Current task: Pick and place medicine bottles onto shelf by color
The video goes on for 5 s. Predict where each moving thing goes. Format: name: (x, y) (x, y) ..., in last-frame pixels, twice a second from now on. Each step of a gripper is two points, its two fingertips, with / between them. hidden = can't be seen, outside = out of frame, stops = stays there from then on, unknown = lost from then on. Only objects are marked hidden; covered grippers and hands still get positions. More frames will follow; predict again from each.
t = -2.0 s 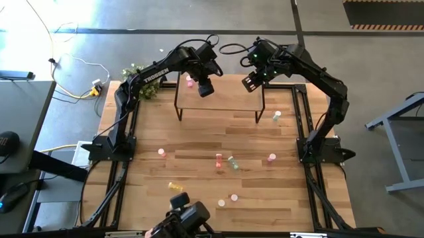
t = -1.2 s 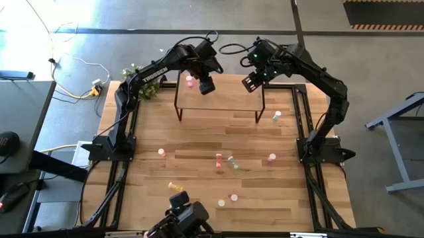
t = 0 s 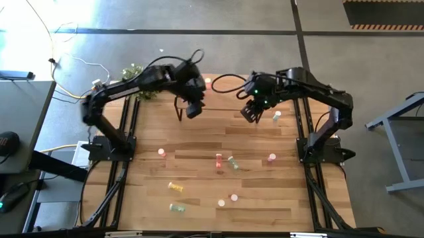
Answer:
green bottle with white cap: (233, 163) (233, 163) (233, 163) (233, 163) (233, 163) (233, 163) (233, 163) (234, 163) hidden (232, 117) (237, 110)
robot's left gripper: (203, 100)/(204, 105) (190, 110)/(190, 116) (181, 118)/(181, 124) stops
robot's right gripper: (248, 108)/(253, 104) (248, 122)/(254, 118) (246, 145)/(252, 143) (231, 152)/(238, 149) (225, 159)/(232, 156) (228, 160)/(235, 156) (230, 163)/(235, 160) (231, 162)/(234, 161) (227, 154)/(229, 152) (226, 126)/(229, 124) (236, 106)/(239, 106)

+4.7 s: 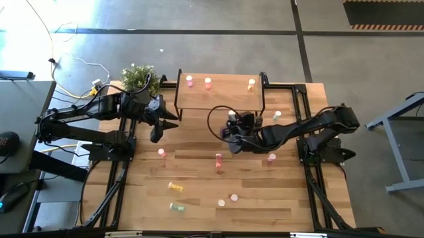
green bottle with white cap: (232, 117) (240, 106) (237, 99) (233, 90) (231, 85) (230, 84) (228, 82) stops
robot's left gripper: (178, 120)/(179, 126) (178, 120)/(179, 126) (179, 110)/(180, 117) (177, 99)/(179, 106) (177, 98)/(179, 105) (177, 98)/(179, 105) (177, 98)/(179, 105) (177, 99)/(179, 105) (177, 98)/(179, 105) (177, 99)/(179, 105) (176, 90)/(180, 96)
robot's right gripper: (230, 115)/(233, 114) (236, 104)/(240, 104) (235, 98)/(239, 98) (228, 88)/(231, 88) (229, 84)/(232, 84) (227, 85)/(231, 84) (226, 85)/(232, 84) (224, 90)/(228, 89) (225, 66)/(230, 64) (226, 63)/(231, 60) (229, 40)/(234, 36)

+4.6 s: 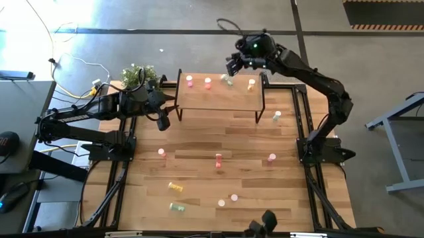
green bottle with white cap: (227, 80) (227, 80) (227, 80) (227, 80) (227, 80) (227, 80) hidden hidden hidden (210, 73) (191, 87)
robot's left gripper: (177, 98)/(179, 105) (176, 90)/(180, 95) (175, 89)/(180, 94) (176, 89)/(180, 94) (176, 90)/(180, 94) (176, 90)/(180, 94) (176, 90)/(180, 95) (176, 90)/(180, 95) (177, 92)/(181, 97) (186, 99)/(188, 105) (192, 103)/(192, 112)
robot's right gripper: (227, 59)/(232, 55) (230, 42)/(235, 38) (224, 61)/(229, 58) (220, 74)/(225, 70) (221, 80)/(225, 76) (221, 81)/(225, 77) (223, 83)/(227, 80) (223, 81)/(225, 79) (221, 72)/(224, 70) (210, 74)/(213, 72) (188, 91)/(190, 88)

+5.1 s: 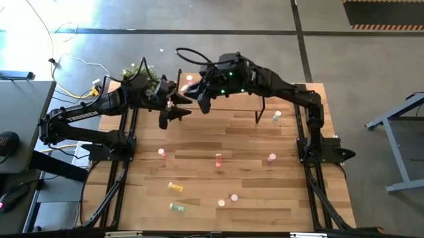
green bottle with white cap: (187, 90) (185, 89) (183, 89) (181, 89) (182, 89) (184, 91) (192, 94) (201, 97) (202, 98) stops
robot's left gripper: (193, 103)/(192, 112) (192, 94)/(188, 104) (191, 90)/(189, 98) (190, 91)/(189, 96) (191, 92)/(189, 96) (192, 92)/(192, 97) (195, 93)/(196, 97) (205, 99)/(206, 103) stops
robot's right gripper: (185, 93)/(187, 90) (180, 95)/(181, 91) (179, 91)/(181, 88) (179, 91)/(181, 87) (180, 91)/(181, 87) (185, 91)/(188, 84) (197, 92)/(200, 84) (205, 96)/(205, 87) (206, 99)/(206, 90) (203, 100)/(203, 92) (202, 99)/(203, 94)

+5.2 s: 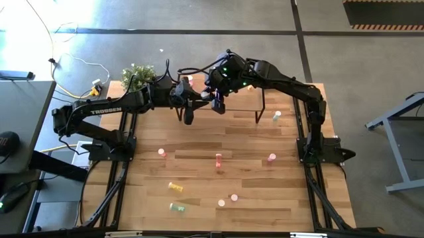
green bottle with white cap: (205, 97) (205, 97) (222, 85) (238, 74) (243, 84) (232, 85) stops
robot's left gripper: (208, 99)/(209, 103) (208, 97)/(209, 103) (208, 91)/(210, 101) (207, 90)/(210, 100) stops
robot's right gripper: (202, 99)/(203, 94) (203, 97)/(204, 92) (210, 88)/(211, 83) (234, 74)/(236, 69) (240, 84)/(242, 80) (230, 82)/(232, 79) (227, 86)/(229, 82) (227, 87)/(229, 83) (227, 86)/(230, 82) (227, 85)/(230, 79) (227, 81)/(231, 75)

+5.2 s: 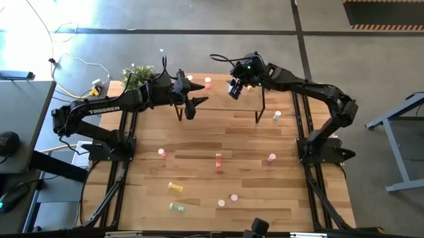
red bottle with white cap: (162, 153) (162, 153) (162, 153) (162, 153) (162, 153) (162, 153) (162, 153) (162, 153) (163, 154) (167, 150) (179, 132)
robot's left gripper: (205, 88)/(208, 97) (202, 98)/(204, 108) (187, 125)/(187, 135) (168, 142)/(168, 152) (161, 144)/(162, 154) (161, 147)/(163, 156) (160, 147)/(163, 155) (161, 147)/(163, 154) (162, 149)/(163, 154) (167, 149)/(168, 153) (179, 121)/(180, 126)
robot's right gripper: (227, 81)/(230, 75) (228, 91)/(232, 86) (226, 113)/(231, 108) (229, 118)/(233, 113) (235, 115)/(239, 110) (243, 110)/(247, 104) (244, 108)/(248, 102) (244, 108)/(248, 102) (244, 108)/(248, 102) (244, 107)/(248, 100) (245, 101)/(251, 96)

